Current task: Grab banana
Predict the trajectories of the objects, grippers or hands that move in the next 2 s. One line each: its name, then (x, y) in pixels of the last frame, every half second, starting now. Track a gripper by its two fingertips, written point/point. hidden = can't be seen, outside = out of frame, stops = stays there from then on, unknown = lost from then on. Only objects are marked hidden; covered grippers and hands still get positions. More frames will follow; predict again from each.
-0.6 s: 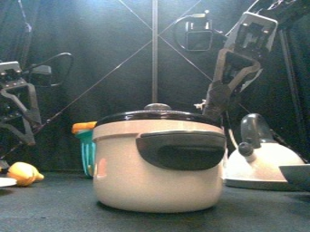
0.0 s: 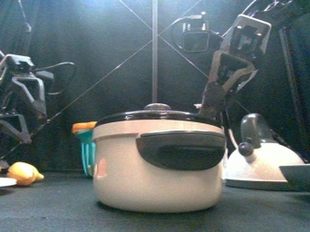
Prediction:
left gripper: (27, 143)/(43, 122) (16, 148)/(39, 131) (7, 140)/(38, 129) (1, 167)/(37, 156) (0, 182)/(38, 181)
right gripper: (203, 126)/(209, 125) (203, 126)/(209, 125) (202, 128)/(209, 127) (202, 130)/(208, 129) (203, 132)/(210, 131)

